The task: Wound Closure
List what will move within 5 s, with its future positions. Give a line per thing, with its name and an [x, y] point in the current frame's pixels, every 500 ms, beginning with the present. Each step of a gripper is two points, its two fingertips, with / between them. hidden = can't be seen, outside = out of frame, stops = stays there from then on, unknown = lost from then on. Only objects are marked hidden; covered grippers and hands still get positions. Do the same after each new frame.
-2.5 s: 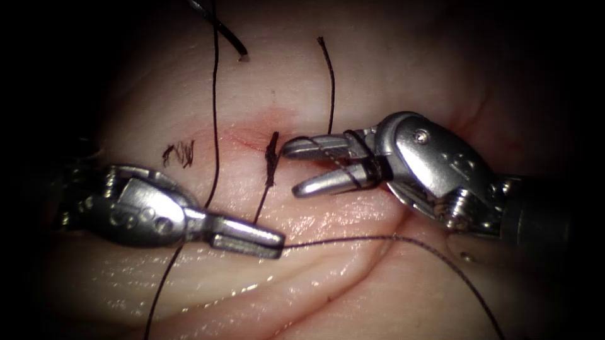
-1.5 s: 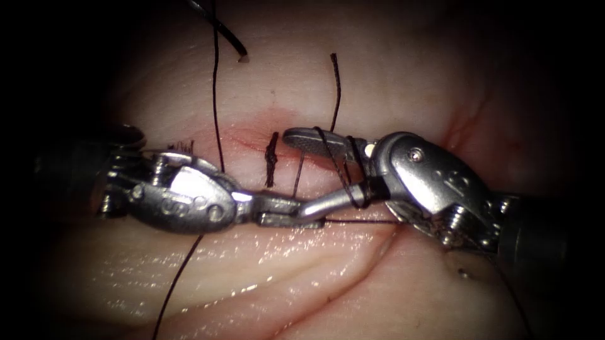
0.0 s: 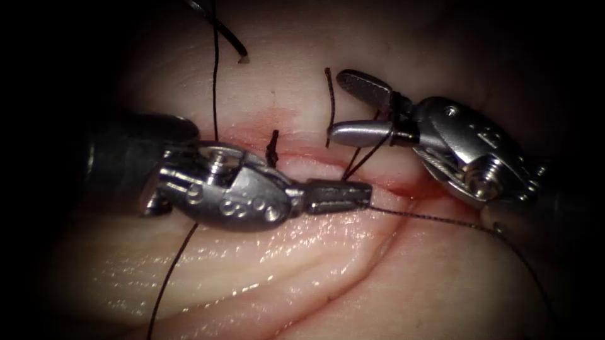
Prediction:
black suture thread: [321, 170] [321, 170] [321, 169] [319, 170] [316, 172] [312, 175] [306, 163] [303, 155] [306, 153] [309, 151] [315, 151]
curved suture needle: [217, 25] [217, 25] [217, 25] [217, 25] [217, 26] [217, 26] [217, 25] [215, 29] [209, 39] [206, 46] [206, 47]
left gripper: [371, 190]/[370, 203] [377, 182]/[375, 196] [372, 178]/[370, 192] [355, 177]/[354, 192] [331, 179]/[330, 193] [308, 180]/[307, 195] [278, 107]/[277, 122] [260, 63]/[259, 78] outside outside outside
right gripper: [338, 76]/[330, 133] [336, 78]/[326, 126] [325, 84]/[316, 128] [326, 91]/[318, 127] [336, 101]/[331, 124] [347, 111]/[344, 121] [328, 138]/[325, 147] [318, 158]/[314, 167] [322, 167]/[318, 176] [327, 176]/[323, 184] [331, 182]/[327, 191]

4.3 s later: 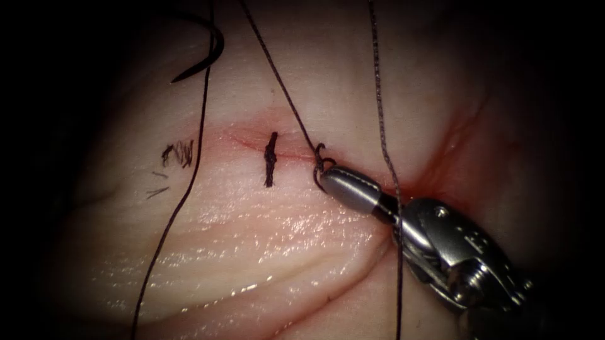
black suture thread: [307, 151] [312, 151] [320, 151] [320, 151] [324, 151] [323, 154] [321, 156] [321, 156] [319, 153] [314, 143] [310, 149]
curved suture needle: [206, 45] [206, 46] [206, 48] [193, 58] stops
left gripper: outside outside outside outside outside outside outside outside outside [276, 95]/[276, 117] [292, 175]/[290, 196]
right gripper: [324, 173]/[320, 181] [332, 180]/[328, 188] [330, 185]/[324, 195] [323, 195]/[316, 204] [325, 203]/[317, 212] [322, 215]/[314, 224] [327, 225]/[306, 250] [340, 234]/[298, 286] [361, 239]/[338, 273] [364, 199]/[358, 217] [317, 141]/[313, 156]

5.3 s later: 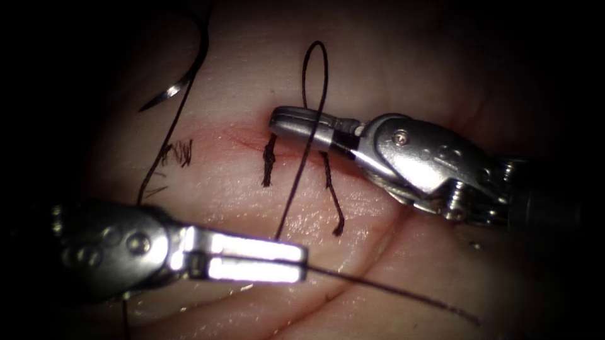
black suture thread: [307, 161] [310, 162] [321, 170] [321, 158] [322, 155] [323, 165] [323, 165] [323, 157] [323, 152] stops
left gripper: [307, 254]/[304, 275] [273, 242]/[271, 259] [276, 218]/[275, 234] [292, 171]/[291, 186] [299, 152]/[298, 167] [296, 189]/[296, 205] [289, 184]/[289, 199] [285, 152]/[286, 166] [291, 129]/[293, 143] [301, 109]/[303, 124] [306, 96]/[308, 111]
right gripper: [274, 112]/[270, 125] [241, 115]/[241, 128] [283, 148]/[285, 163] [299, 204]/[304, 218] [320, 222]/[326, 236] [324, 140]/[326, 152] [321, 90]/[322, 102] [340, 109]/[344, 121] [340, 147]/[352, 165] [321, 184]/[344, 212] [304, 213]/[339, 252]

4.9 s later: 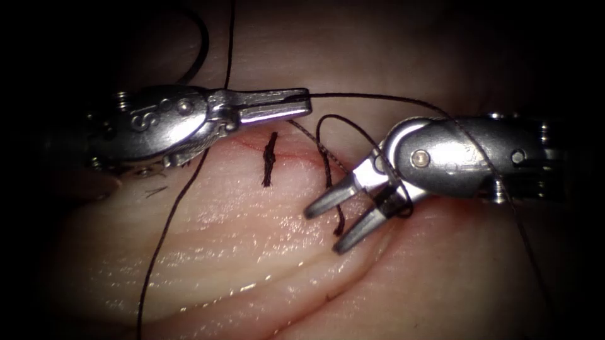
black suture thread: [321, 149] [320, 152] [320, 157] [320, 162] [318, 171] [317, 183] [312, 203] [293, 189] stops
left gripper: [309, 93]/[311, 109] [295, 108]/[296, 123] [288, 119]/[289, 134] [283, 129]/[284, 145] [280, 166]/[282, 182] [278, 210]/[279, 226] [321, 293]/[322, 309] outside outside outside outside
right gripper: [306, 213]/[337, 250] [295, 211]/[343, 260] [315, 229]/[333, 248] [308, 221]/[351, 260] [317, 211]/[354, 244] [334, 203]/[350, 220] [335, 198]/[343, 210] [323, 160]/[332, 172] [313, 139]/[321, 151] [298, 130]/[305, 142] [311, 108]/[331, 160]

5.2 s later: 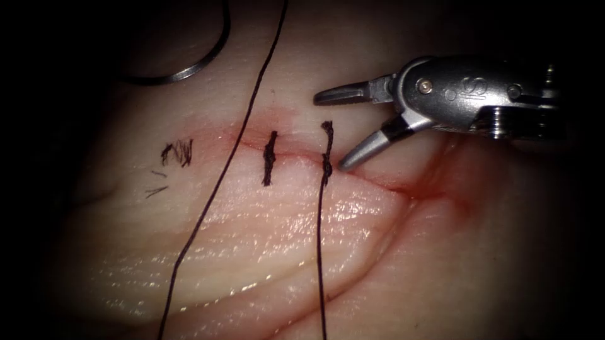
black suture thread: [291, 187] [291, 194] [312, 170] [317, 175] [321, 181] [320, 194] [329, 191] stops
left gripper: outside [315, 332]/[312, 339] [270, 52]/[272, 74] [278, 91]/[279, 109] [283, 133]/[284, 150] [308, 227]/[308, 244] [367, 225]/[367, 242] [364, 229]/[363, 246] [371, 232]/[370, 249] [366, 233]/[365, 250] [374, 233]/[373, 250]
right gripper: [316, 99]/[341, 167] [392, 109]/[389, 144] [310, 186]/[310, 198] [317, 182]/[316, 196] [320, 182]/[319, 197] [339, 144]/[336, 159] [362, 90]/[330, 140] [320, 103]/[291, 153] [315, 113]/[301, 144] [310, 123]/[307, 132] [341, 98]/[318, 128]

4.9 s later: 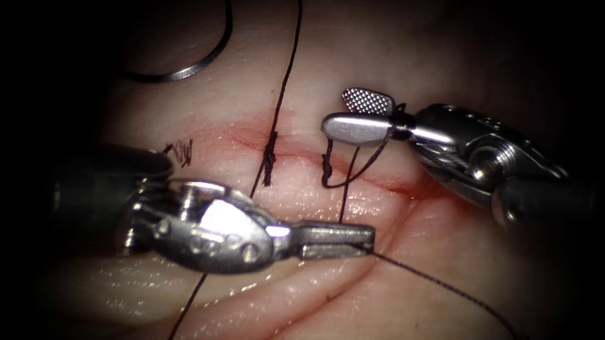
black suture thread: [327, 187] [327, 189] [327, 189] [325, 186] [323, 172] [301, 153] [289, 144] [291, 148] [290, 150] [289, 150] [299, 152]
left gripper: [374, 231]/[373, 248] [372, 240]/[371, 258] [373, 242]/[372, 260] [359, 222]/[358, 240] [323, 128]/[323, 146] outside outside outside outside outside outside
right gripper: [344, 94]/[323, 125] [328, 114]/[299, 139] [334, 116]/[300, 142] [324, 119]/[310, 133] [320, 120]/[318, 129] [323, 133]/[321, 142] [330, 150]/[327, 160] [333, 168]/[329, 179] [324, 175]/[320, 186] [321, 175]/[315, 187] [338, 182]/[321, 218]

